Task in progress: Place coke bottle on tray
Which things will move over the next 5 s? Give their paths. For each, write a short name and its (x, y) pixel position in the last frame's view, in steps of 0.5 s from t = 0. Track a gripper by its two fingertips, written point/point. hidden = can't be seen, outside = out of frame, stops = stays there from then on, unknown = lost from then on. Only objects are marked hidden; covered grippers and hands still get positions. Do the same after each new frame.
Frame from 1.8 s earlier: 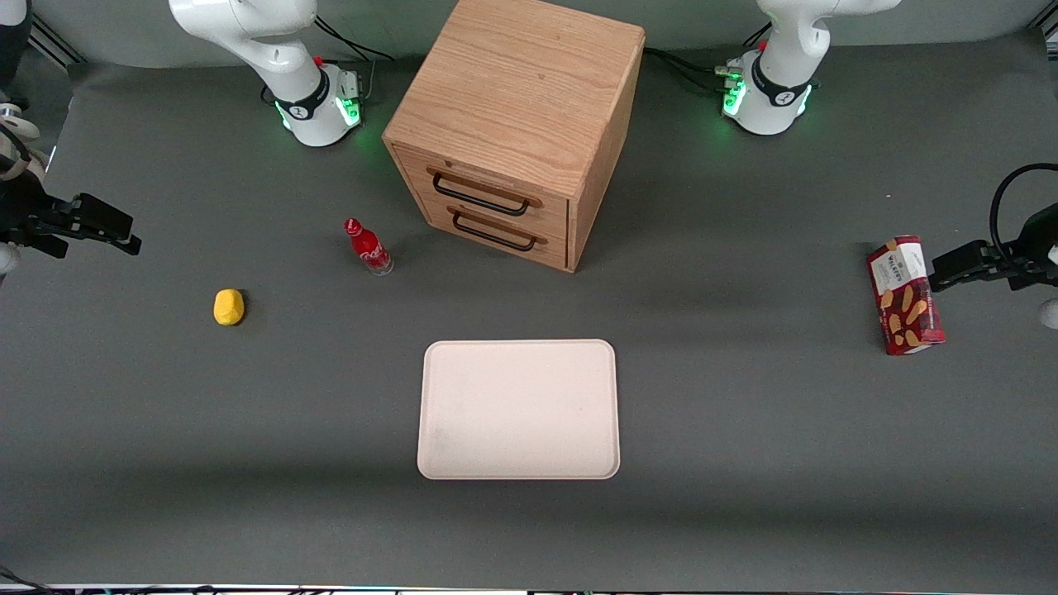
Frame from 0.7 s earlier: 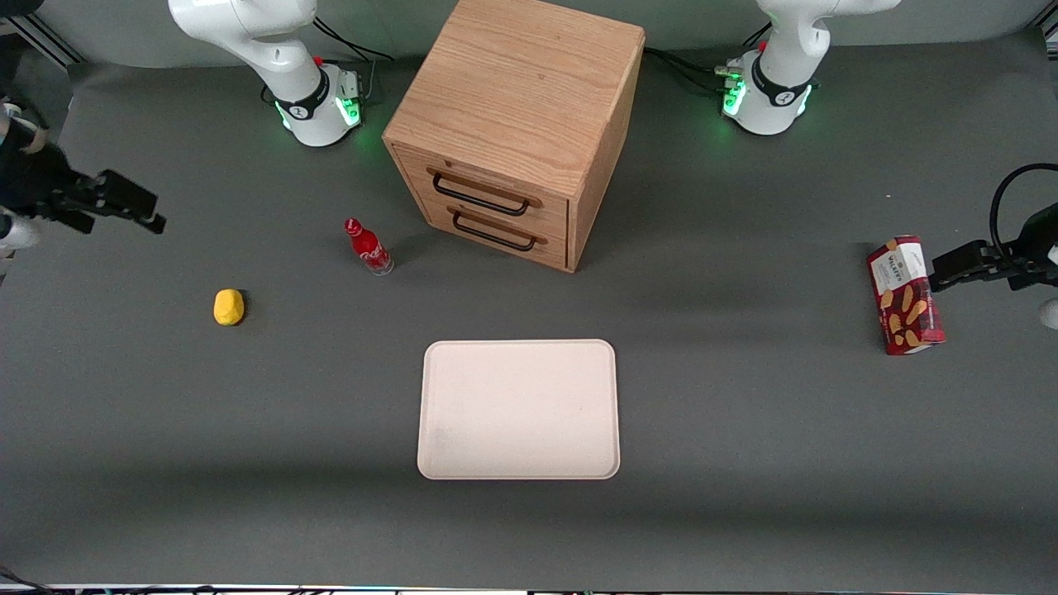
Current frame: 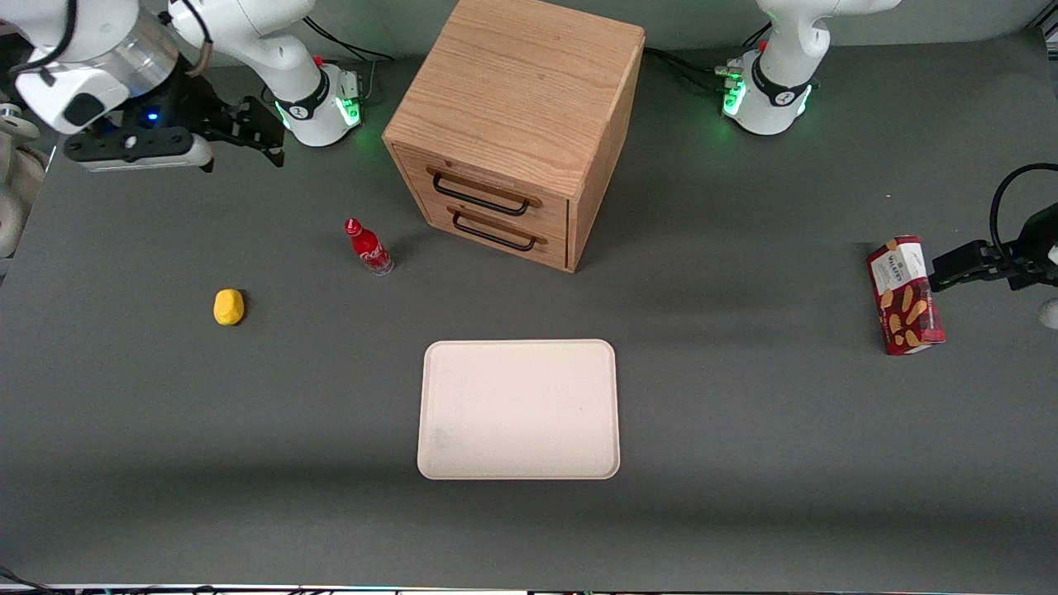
red coke bottle: (369, 248) (369, 248) (369, 248) (369, 248) (369, 248) (369, 248) (369, 248) (358, 247) (327, 234) (296, 229) (315, 276)
gripper: (213, 168)/(278, 163) (251, 174)/(313, 167) (291, 217)/(344, 212) (315, 234)/(363, 229) (328, 233)/(373, 228) (332, 235)/(375, 231) (347, 237)/(366, 235) (346, 237)/(361, 235) (295, 218)/(313, 217) (242, 188)/(263, 187) (268, 252)/(290, 252)

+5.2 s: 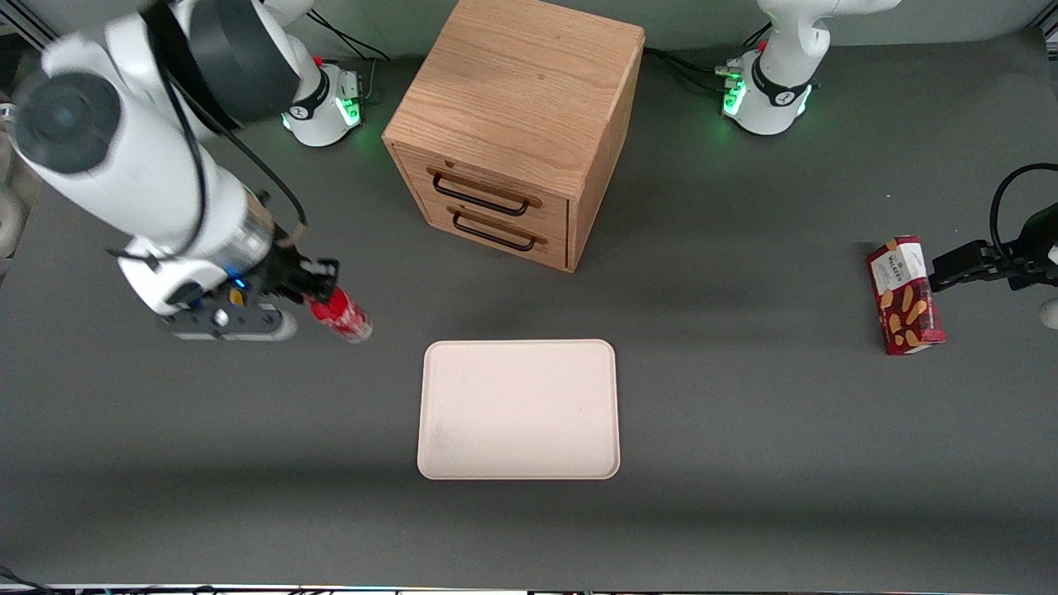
red coke bottle: (339, 312) (405, 370) (429, 389) (437, 404) (441, 409) stops
gripper: (305, 298)/(326, 298) (377, 358)/(397, 359) (404, 376)/(424, 378) (415, 397)/(432, 399) (422, 405)/(438, 408) (409, 404)/(447, 411) (373, 367)/(427, 379) (301, 277)/(363, 292) (149, 238)/(213, 242) (101, 244)/(160, 238) (103, 260)/(162, 252)

